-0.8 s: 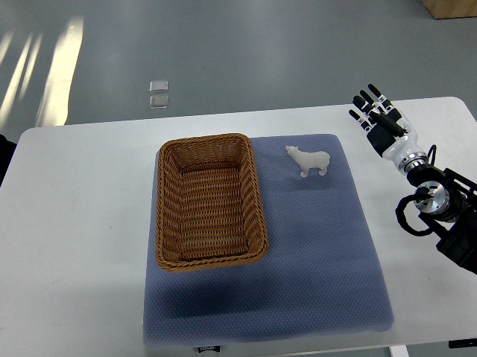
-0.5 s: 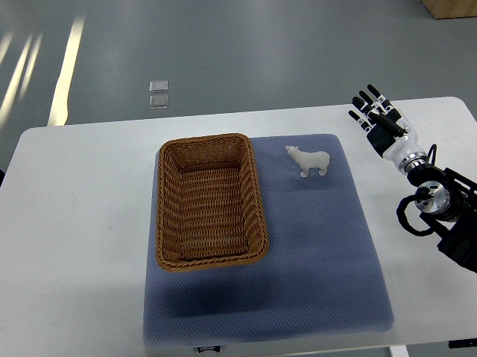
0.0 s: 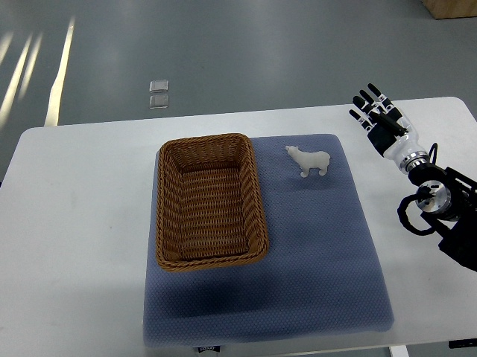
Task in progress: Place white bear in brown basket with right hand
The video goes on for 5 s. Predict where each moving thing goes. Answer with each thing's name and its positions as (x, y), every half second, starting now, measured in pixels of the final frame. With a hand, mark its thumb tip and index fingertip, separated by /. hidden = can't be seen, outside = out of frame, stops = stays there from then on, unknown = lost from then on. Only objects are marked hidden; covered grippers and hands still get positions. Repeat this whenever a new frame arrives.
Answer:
white toy bear: (310, 160) (310, 160) (310, 160) (310, 160) (310, 160) (310, 160) (310, 160) (310, 160) (308, 158) (306, 142) (253, 131)
right robot hand: (372, 114)/(370, 85) (372, 113)/(371, 84) (371, 113)/(369, 82) (364, 116)/(360, 81) (343, 124)/(340, 83) (320, 145)/(313, 101) (321, 170)/(301, 130) (322, 175)/(303, 144) (320, 169)/(308, 149) (314, 155)/(310, 132) (266, 143)/(255, 119)

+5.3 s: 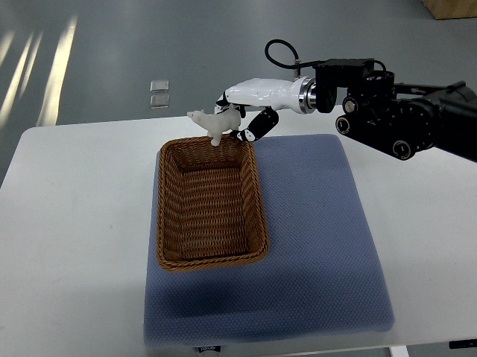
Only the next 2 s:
white toy bear: (216, 123) (221, 149) (226, 164) (218, 172) (218, 172)
right robot hand: (233, 135)/(218, 110) (235, 157)/(212, 144) (237, 169)/(205, 147) (247, 131)/(229, 99) (315, 89)/(329, 60)

